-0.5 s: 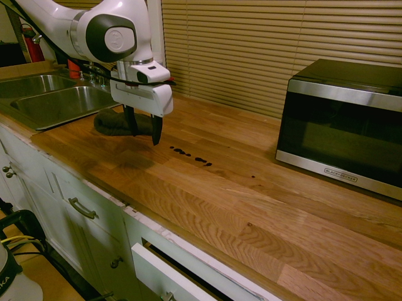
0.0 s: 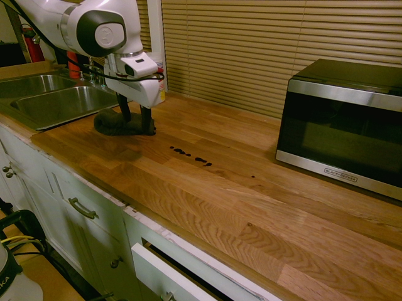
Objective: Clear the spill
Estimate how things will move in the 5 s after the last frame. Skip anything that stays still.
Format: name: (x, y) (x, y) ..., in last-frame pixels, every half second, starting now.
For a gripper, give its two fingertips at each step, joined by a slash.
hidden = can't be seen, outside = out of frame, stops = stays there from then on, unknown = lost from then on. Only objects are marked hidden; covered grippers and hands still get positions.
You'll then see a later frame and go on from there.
dark green towel: (124, 124) (124, 124) (124, 124) (124, 124) (125, 124) (132, 125) (148, 130) (164, 141) (186, 148) (207, 156) (218, 160)
gripper: (145, 127)/(129, 117) (127, 113)/(116, 104) (125, 118)/(116, 110) (127, 121)/(118, 114) (127, 121)/(120, 118) (133, 121)/(130, 120) (150, 127)/(146, 125) (167, 140)/(164, 137) (186, 148)/(182, 144) (216, 162)/(213, 156) (220, 164)/(217, 158)

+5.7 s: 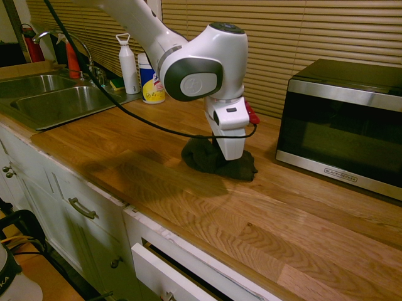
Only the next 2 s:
dark green towel: (218, 160) (155, 129) (141, 125) (130, 123) (121, 122)
gripper: (220, 164)/(217, 158) (164, 127)/(161, 124) (132, 109)/(128, 106) (121, 110)/(118, 108) (119, 112)/(116, 110)

